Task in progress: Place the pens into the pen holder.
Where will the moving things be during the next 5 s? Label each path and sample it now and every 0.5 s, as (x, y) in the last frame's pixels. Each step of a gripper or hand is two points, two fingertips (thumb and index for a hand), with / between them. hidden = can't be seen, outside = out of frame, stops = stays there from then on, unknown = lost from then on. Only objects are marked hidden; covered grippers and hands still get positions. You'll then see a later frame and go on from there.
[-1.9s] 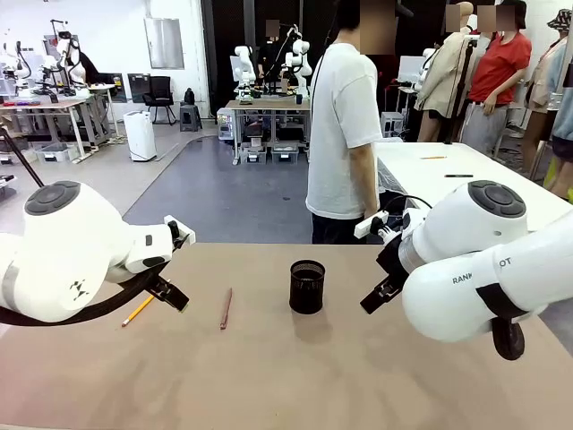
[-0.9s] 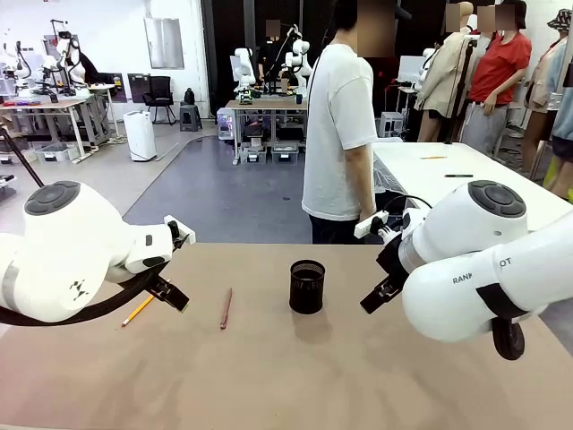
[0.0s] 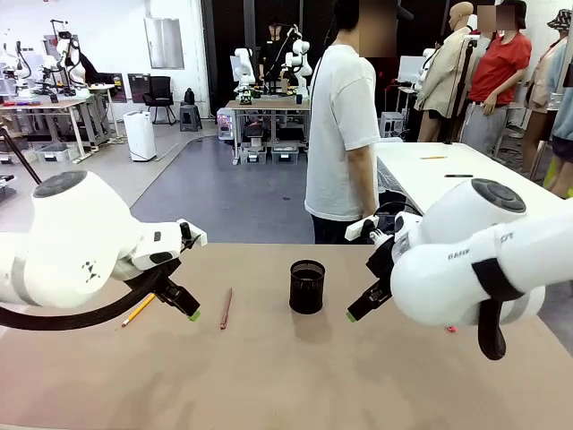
robot's left gripper: (194, 316)/(168, 297) (193, 280)/(174, 262) (164, 260)/(154, 240) (126, 231)/(118, 212) (105, 210)/(97, 191) (101, 199)/(92, 179) stops
robot's right gripper: (376, 299)/(348, 319) (385, 279)/(362, 296) (414, 242)/(402, 259) (449, 216)/(449, 233) (473, 177)/(477, 191) (465, 172)/(469, 187) (464, 173)/(467, 187) (464, 173)/(467, 188) (470, 171)/(473, 185) (477, 167)/(479, 180) (477, 167)/(479, 180)

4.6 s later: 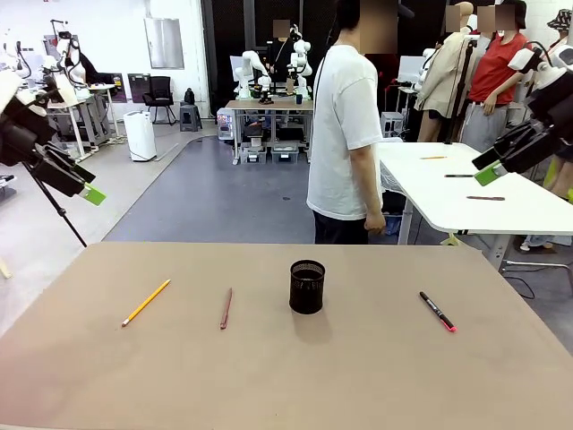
yellow pencil: (433, 158) (433, 158) (433, 158) (433, 158) (425, 133) (397, 152) (406, 156) (415, 161) (424, 165) (428, 159) (407, 152)
black marker with red end: (458, 176) (458, 176) (458, 176) (458, 176) (458, 176) (458, 176) (458, 176) (458, 176) (458, 176) (439, 149) (413, 148)
hand on the left: (384, 228)/(380, 232) (383, 228)/(378, 232) (369, 232)/(364, 236) (357, 231)/(352, 235) (396, 194)/(391, 200) (397, 155)/(395, 160) (408, 158)/(407, 163) (418, 161)/(419, 165) (428, 164)/(431, 168) (434, 159)/(438, 163) (419, 148)/(424, 152)
hand on the right: outside outside (414, 142)/(421, 142) (425, 157)/(432, 159) (416, 135)/(420, 138) (389, 148)/(393, 152) (411, 157)/(415, 160) (432, 166)/(437, 168) (453, 175)/(459, 176) (438, 149)/(441, 152) (406, 144)/(410, 149)
robot's left gripper: (101, 199)/(93, 179) (101, 199)/(93, 179) (104, 204)/(94, 185) (123, 232)/(102, 222) (137, 250)/(117, 241) (135, 251)/(114, 243) (153, 274)/(128, 268) (164, 285)/(139, 276) (169, 288)/(142, 281) (169, 289)/(142, 281) (165, 293)/(139, 283)

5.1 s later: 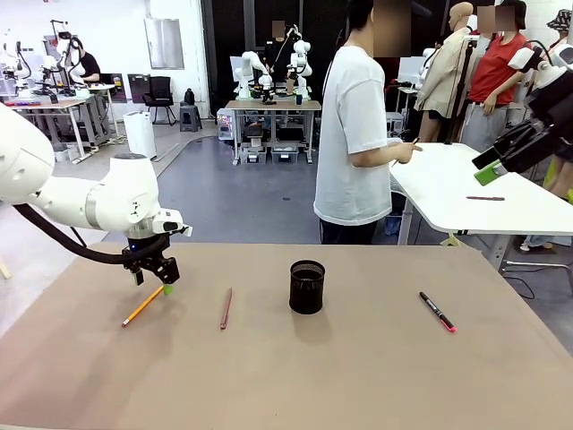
yellow pencil: (146, 303) (146, 303) (146, 303) (146, 303) (148, 303) (154, 289) (169, 251) (185, 222) (205, 213) (213, 209) (204, 210)
yellow pencil: (403, 150) hidden hidden hidden hidden (384, 145) (386, 148) (380, 159) (354, 171) (329, 179) (316, 199)
black marker with red end: (408, 148) hidden hidden hidden hidden (382, 147) (384, 149) (380, 157) (355, 167) (332, 176) (349, 185)
dark red pen: (485, 198) (482, 197) (478, 196) (437, 159) (404, 149) (386, 144) (388, 146) (383, 154) (357, 165) (334, 176) (350, 184)
hand on the left: (416, 146)/(422, 150) (438, 166)/(441, 171) (459, 186)/(461, 191) (435, 160)/(432, 169) (405, 171)/(402, 179) (386, 181)/(385, 189) (385, 191)/(383, 197) (388, 167)/(386, 172) (354, 172)/(355, 176) (325, 178)/(329, 184) (310, 193)/(312, 197)
hand on the right: (400, 143)/(404, 148) outside outside (394, 146)/(397, 150) (390, 143)/(392, 147) (389, 142)/(391, 146) (392, 145)/(393, 149) (384, 156)/(388, 161) (355, 165)/(355, 175) (333, 175)/(328, 185) (348, 183)/(342, 192)
robot's left gripper: (166, 294)/(140, 283) (170, 292)/(144, 283) (172, 293)/(148, 284) (168, 289)/(157, 284) (164, 288)/(162, 287) (179, 276)/(177, 276) (185, 231)/(185, 230) (193, 199)/(193, 198) (213, 191)/(213, 190) (219, 186)/(219, 184) (212, 188)/(212, 187)

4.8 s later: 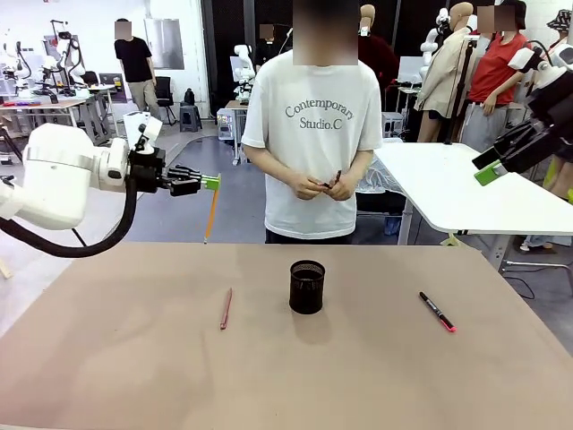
yellow pencil: (213, 210) (189, 210) (174, 210) (169, 209) stops
yellow pencil: (328, 185) (298, 220) (291, 250) (298, 274) (300, 277) stops
black marker with red end: (335, 183) (369, 189) (383, 192) (375, 191) (355, 193) (334, 196) (306, 237) (298, 268) (304, 285) stops
dark red pen: (337, 181) (371, 187) (385, 190) (377, 190) (358, 192) (340, 196) (352, 200) (353, 200) (340, 196) (335, 203) (297, 221)
hand on the left: (323, 184)/(328, 188) (291, 208)/(288, 211) (286, 235)/(279, 238) (292, 243)/(277, 249) (305, 221)/(295, 227) (322, 197)/(321, 204) (298, 224)/(296, 229) (303, 222)/(301, 227) (336, 193)/(337, 200) (336, 200)/(337, 206) (286, 208)/(283, 213)
hand on the right: (335, 181)/(329, 190) (367, 187)/(362, 196) (380, 189)/(375, 198) (372, 188)/(366, 199) (355, 190)/(349, 202) (340, 192)/(333, 204) (351, 196)/(346, 206) (352, 196)/(347, 206) (342, 193)/(337, 203) (340, 199)/(335, 209) (361, 233)/(365, 240)
robot's left gripper: (218, 186)/(218, 185) (196, 189)/(196, 187) (175, 183)/(174, 182) stops

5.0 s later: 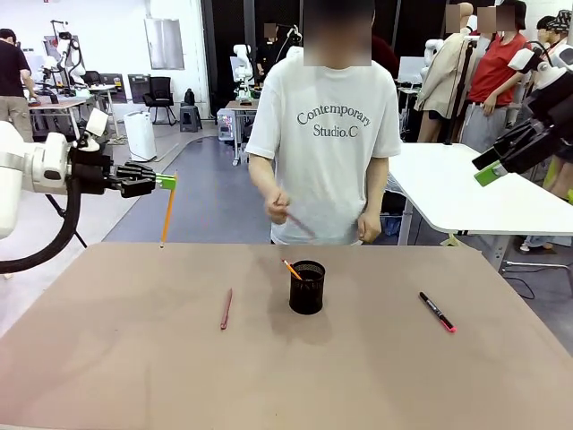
yellow pencil: (169, 210) (169, 210) (169, 210) (169, 210) (169, 210) (215, 209) (261, 194) (278, 196) (282, 196) (296, 208) (311, 218)
dark red pen: (297, 221) (303, 279) stops
hand on the left: (286, 208)/(283, 213) (294, 243)/(280, 250) (284, 243)/(273, 250) (275, 244)/(266, 251) (265, 245)/(259, 251) outside outside outside outside outside outside
hand on the right: (361, 233)/(365, 240) (373, 239)/(379, 245) (369, 240)/(374, 246) (366, 241)/(370, 247) (362, 242)/(365, 248) outside outside outside outside outside outside
robot's left gripper: (175, 184)/(175, 182) (175, 184)/(175, 182) (175, 184)/(175, 182) (175, 184)/(175, 182) (176, 184)/(175, 183) (220, 188)/(220, 187) (265, 176)/(265, 174) (283, 178)/(283, 176) (282, 177)/(282, 174) (294, 189)/(294, 187) (308, 196)/(309, 195)

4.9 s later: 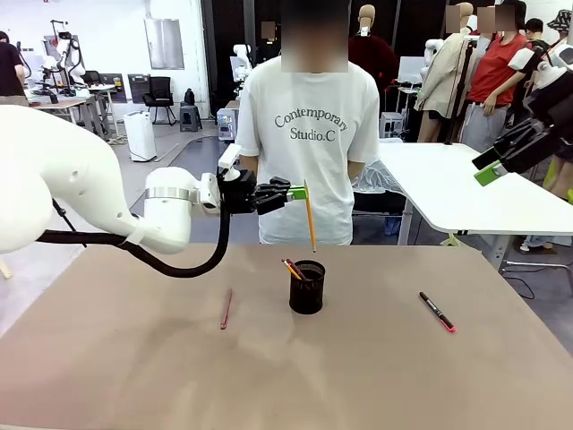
yellow pencil: (310, 216) (314, 228) (311, 248) (302, 266) (296, 276) stops
robot's left gripper: (306, 195)/(306, 193) (312, 205)/(312, 204) (310, 217)/(312, 214) (305, 219)/(312, 208) (298, 223)/(308, 205) (298, 226)/(308, 209) (273, 229)/(282, 217) (233, 231)/(242, 220) (195, 227)/(200, 209) (184, 225)/(189, 203) (186, 227)/(191, 205)

